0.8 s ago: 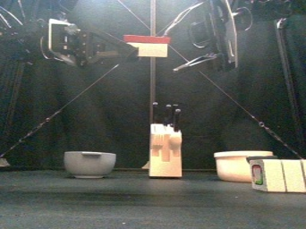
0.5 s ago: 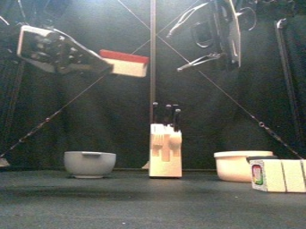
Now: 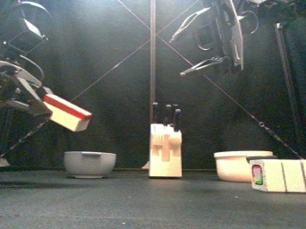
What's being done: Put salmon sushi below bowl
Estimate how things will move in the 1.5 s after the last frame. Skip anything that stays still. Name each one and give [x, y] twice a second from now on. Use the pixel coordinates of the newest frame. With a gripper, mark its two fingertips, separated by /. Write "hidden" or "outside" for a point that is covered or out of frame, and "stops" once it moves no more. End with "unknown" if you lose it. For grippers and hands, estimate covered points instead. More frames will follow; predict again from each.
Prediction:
salmon sushi: [67, 113] [56, 134] [48, 152] [43, 166]
left gripper: [51, 114]/[53, 99] [37, 133]/[47, 120] [28, 149]/[43, 139] [25, 160]/[44, 157]
right gripper: [170, 42]/[181, 74] [170, 44]/[181, 76] [170, 47]/[181, 79] [171, 50]/[182, 82]

